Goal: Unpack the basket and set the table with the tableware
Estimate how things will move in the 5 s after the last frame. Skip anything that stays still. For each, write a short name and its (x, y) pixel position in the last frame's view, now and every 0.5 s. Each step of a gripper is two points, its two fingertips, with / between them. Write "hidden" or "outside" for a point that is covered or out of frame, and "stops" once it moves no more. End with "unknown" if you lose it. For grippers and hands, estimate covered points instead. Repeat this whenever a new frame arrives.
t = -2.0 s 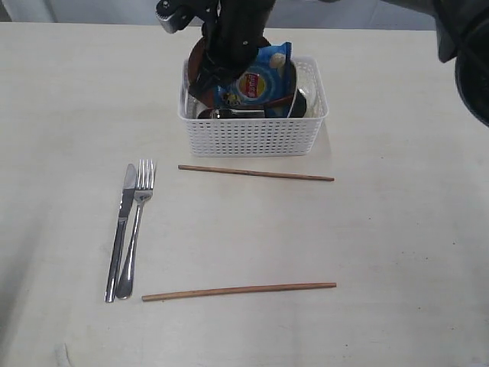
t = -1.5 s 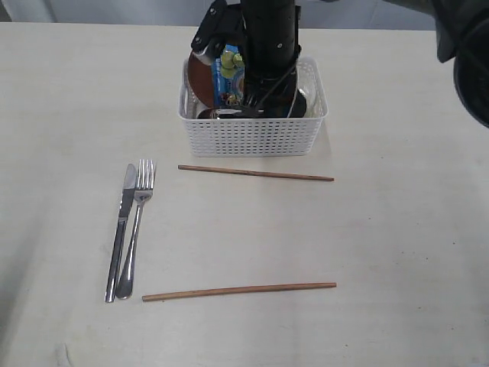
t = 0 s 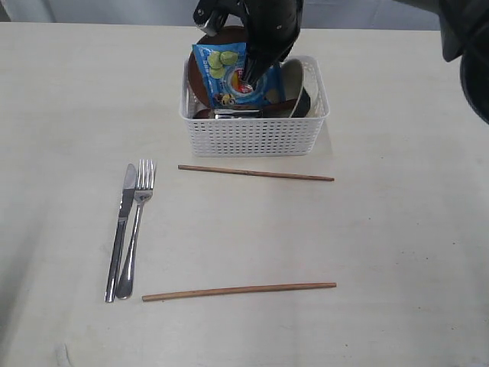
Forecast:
blue chip bag: (240, 80) (241, 78) (246, 80) (237, 61) (281, 8) (373, 95) (419, 143) stops
white bowl: (288, 92) (288, 92) (288, 92) (288, 92) (288, 92) (288, 92) (288, 92) (288, 92) (288, 92) (284, 89) (275, 76)
brown round plate: (234, 73) (234, 73) (234, 73) (234, 73) (234, 73) (234, 73) (234, 73) (234, 73) (234, 73) (231, 66) (224, 58)
shiny metal cup: (236, 119) (236, 119) (236, 119) (236, 119) (236, 119) (236, 119) (236, 119) (236, 119) (235, 119) (228, 120) (218, 119)
robot's right gripper: (278, 59)/(278, 59) (244, 76)/(258, 39) (249, 75)/(253, 63) (241, 49)/(242, 49) outside (429, 71)/(430, 71) (402, 114)/(441, 113) (319, 39)/(359, 33) (280, 86)/(310, 79) (303, 85)/(306, 84) (305, 58)/(308, 57)

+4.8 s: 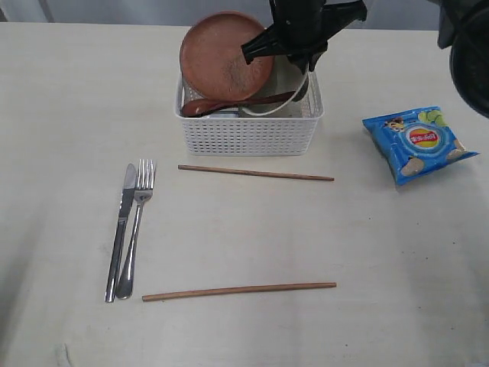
white bowl: (276, 83) (273, 65) (262, 49) (235, 34) (209, 19) (273, 122) (272, 184) (231, 208) (234, 222) (233, 226) (233, 226)
brown round plate: (227, 57) (220, 59) (224, 66) (244, 79) (264, 93) stops
shiny metal cup: (219, 120) (217, 116) (214, 112) (211, 107) (208, 102) stops
robot's right gripper: (302, 71)/(305, 70) (309, 42)/(313, 41) (309, 21)/(312, 19) outside (254, 4)/(258, 4) (294, 121)/(298, 120) (302, 199)/(305, 199) (263, 202)/(266, 202) (264, 215)/(267, 215) (250, 212)/(281, 205) (287, 109)/(326, 105)

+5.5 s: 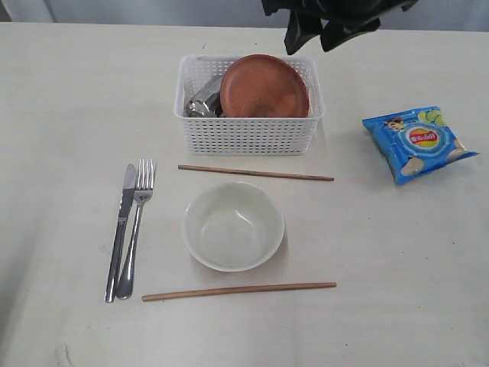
blue chip bag: (419, 143) (419, 143) (423, 145) (426, 148) stops
brown round plate: (264, 93) (264, 93) (319, 82) (336, 80) (338, 80) (338, 80) (336, 79) (317, 73) stops
white perforated basket: (249, 106) (249, 106) (303, 94) (321, 89) (322, 89) (322, 89) (324, 89) (318, 88) stops
shiny metal cup: (208, 102) (208, 102) (265, 83) (283, 76) (284, 75) (284, 75) (285, 75) (281, 74) stops
robot's right gripper: (287, 50)/(322, 48) (275, 74)/(299, 66) (313, 92)/(338, 86) (323, 80)/(345, 80) (346, 48)/(370, 43) (355, 71)/(378, 64) (346, 84)/(369, 78) (352, 83)/(352, 83) (300, 34)/(322, 22) (290, 66)/(289, 39) (293, 70)/(291, 43)

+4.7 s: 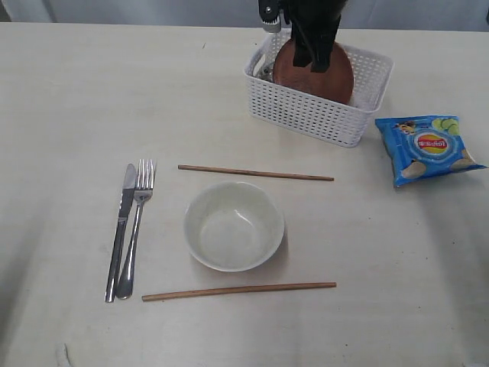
brown round plate: (313, 72) (314, 72) (313, 73) (309, 74) (309, 74) (309, 73) (303, 72) (295, 70) (293, 71) (292, 72) (294, 79)
white perforated basket: (317, 88) (313, 88) (312, 87) (309, 86) (309, 86) (309, 86) (308, 87) (307, 87) (303, 88) (300, 89) (298, 90)
robot's right gripper: (296, 70)/(294, 43) (292, 66)/(290, 39) (287, 69)/(293, 43) (343, 46)/(365, 49) (337, 74)/(360, 79) (328, 78)/(352, 81) (326, 80)/(352, 81) (316, 96)/(330, 98) (289, 76)/(291, 77) (296, 29)/(312, 13) (282, 54)/(292, 30)

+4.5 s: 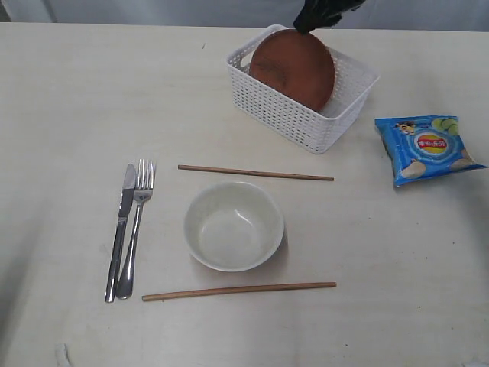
brown round plate: (292, 72) (294, 79) (296, 87) (297, 93) (299, 96) (301, 96) (301, 96) (309, 86) (321, 71) (334, 55) (302, 27)
white perforated basket: (300, 89) (298, 90) (296, 92) (295, 93) (295, 93) (295, 93) (295, 93) (301, 90) (311, 85) (321, 80) (326, 74)
shiny metal cup: hidden hidden hidden (265, 71) (264, 71) (264, 71) (264, 71) (269, 68) (278, 64) (288, 59) (291, 57)
robot's right gripper: (292, 34)/(307, 17) (283, 56)/(292, 32) (295, 62)/(299, 54) (299, 97)/(303, 91) (290, 84)/(295, 80) (274, 54)/(292, 53) (246, 83)/(275, 76) (257, 83)/(287, 78) (264, 95)/(292, 90) (297, 53)/(306, 49) (271, 2)/outside

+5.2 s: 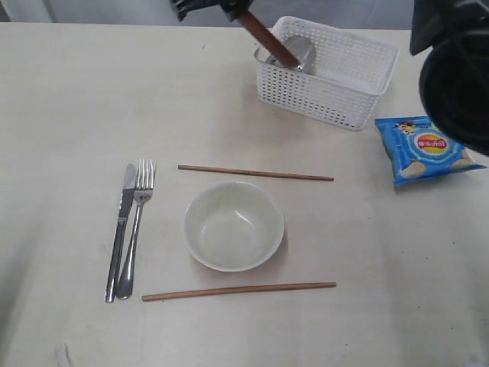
brown round plate: (267, 38) (239, 84) (238, 102) (243, 111) (241, 117) stops
wooden chopstick: (256, 173) (256, 173) (256, 173) (256, 173) (256, 173) (256, 173) (256, 173) (257, 177) (266, 164) (297, 158) (356, 198)
robot's right gripper: (224, 19)/(233, 14) (173, 90)/(181, 84) (206, 106)/(211, 98) (207, 138)/(219, 120) (152, 137)/(171, 115) (172, 174)/(186, 152) (182, 181)/(194, 159) (190, 173)/(191, 170) (193, 152)/(194, 149) (207, 133)/(208, 130) (280, 156)/(282, 153)

